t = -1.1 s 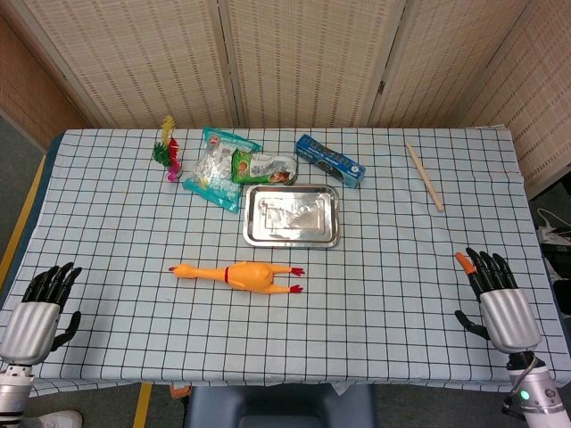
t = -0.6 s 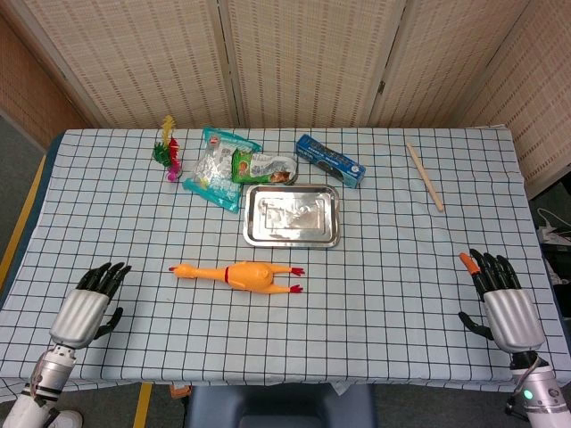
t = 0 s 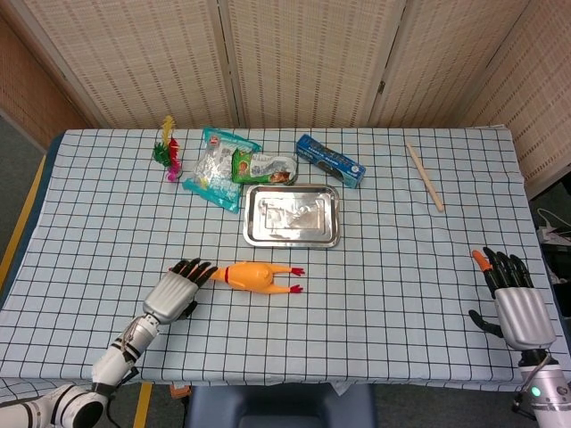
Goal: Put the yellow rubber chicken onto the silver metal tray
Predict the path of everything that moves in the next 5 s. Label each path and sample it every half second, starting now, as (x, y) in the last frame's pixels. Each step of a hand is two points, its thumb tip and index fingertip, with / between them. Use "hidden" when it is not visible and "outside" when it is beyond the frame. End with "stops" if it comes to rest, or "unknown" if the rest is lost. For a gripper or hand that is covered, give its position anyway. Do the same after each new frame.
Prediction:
yellow rubber chicken: (242, 276) (242, 276) (244, 270) (253, 273) (256, 272) (256, 274) (255, 277) (256, 280) (255, 278) (259, 278) (272, 268)
left robot hand: (195, 303)/(216, 267) (214, 293)/(236, 259) (221, 276)/(232, 257) (228, 280)/(239, 259) (233, 280)/(244, 259) (234, 281)/(245, 260) (233, 284)/(244, 263) (234, 286)/(244, 265) (232, 285)/(243, 264) (232, 284)/(243, 262) (233, 274)/(244, 249)
right robot hand: (470, 312)/(474, 251) (473, 311)/(477, 251) (473, 310)/(476, 251) (398, 309)/(389, 248) (312, 300)/(294, 241) (276, 294)/(260, 243) (276, 296)/(264, 258) (279, 302)/(260, 248) (274, 297)/(261, 261) (287, 296)/(274, 253) (351, 288)/(336, 219)

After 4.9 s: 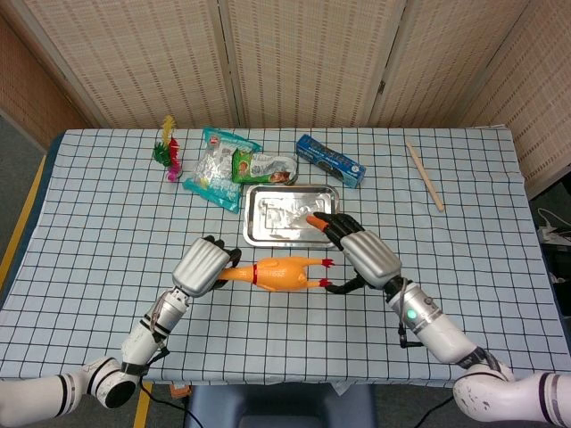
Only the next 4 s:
yellow rubber chicken: (267, 274) (289, 245) (292, 217) (304, 218) (305, 226) stops
left robot hand: (227, 279)/(238, 254) (251, 251)/(261, 228) (256, 227)/(267, 199) (267, 230)/(288, 181) (270, 236)/(290, 193) (279, 238)/(295, 199) (287, 230)/(296, 194) (285, 229)/(296, 192) (215, 257)/(225, 212)
right robot hand: (327, 287)/(308, 218) (429, 292)/(426, 221) (454, 296)/(455, 226) (457, 305)/(455, 236) (463, 306)/(465, 236) (466, 308)/(469, 237) (465, 310)/(469, 238) (466, 310)/(471, 238) (473, 317)/(477, 250)

